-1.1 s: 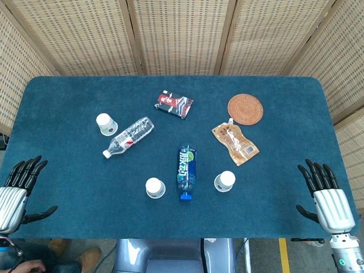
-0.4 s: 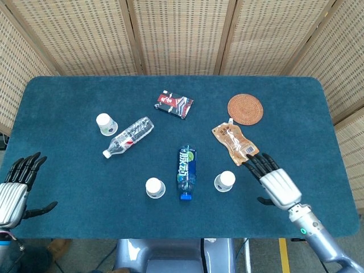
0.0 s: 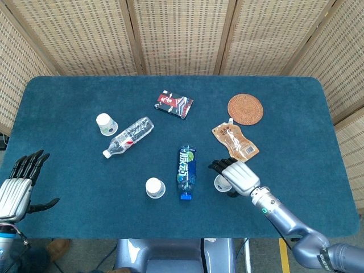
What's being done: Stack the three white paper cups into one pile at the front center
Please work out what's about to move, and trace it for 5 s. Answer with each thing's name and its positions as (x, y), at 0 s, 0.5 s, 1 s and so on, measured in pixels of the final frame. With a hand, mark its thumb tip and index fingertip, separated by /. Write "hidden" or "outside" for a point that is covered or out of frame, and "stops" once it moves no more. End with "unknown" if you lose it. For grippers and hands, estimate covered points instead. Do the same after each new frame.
white paper cup: (225, 181) (224, 181) (210, 179) (170, 181) (154, 187) stops
left robot hand: (59, 199)/(49, 154) (59, 198)/(50, 153) (60, 197)/(50, 151) (59, 194)/(49, 149) (59, 194)/(48, 150) (58, 194)/(48, 149) (59, 194)/(48, 149) (64, 184)/(55, 139) (76, 158)/(74, 115) (92, 135)/(97, 99) (103, 132)/(107, 108)
right robot hand: (228, 194)/(209, 167) (225, 189)/(215, 173) (211, 187)/(202, 175) (172, 189)/(161, 179) (155, 196)/(138, 181) (154, 195)/(135, 177) (167, 182)/(148, 159) (222, 172)/(206, 142) (274, 179)/(265, 142) (287, 192)/(286, 152) (291, 190)/(291, 150)

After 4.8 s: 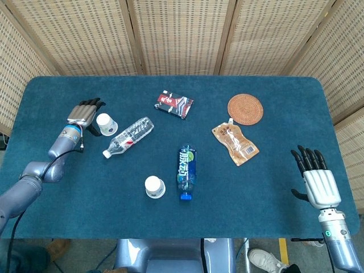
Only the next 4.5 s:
white paper cup: (106, 125) (107, 125) (105, 122) (121, 125) (139, 172) (151, 187) (153, 183) (154, 186) stops
left robot hand: (100, 135)/(105, 104) (107, 129)/(109, 113) (105, 126)/(106, 113) (118, 131)/(122, 115) (133, 179)/(144, 164) (144, 195)/(158, 181) (146, 190)/(161, 175) (134, 192)/(154, 168) (94, 180)/(93, 145) (70, 173)/(56, 131)

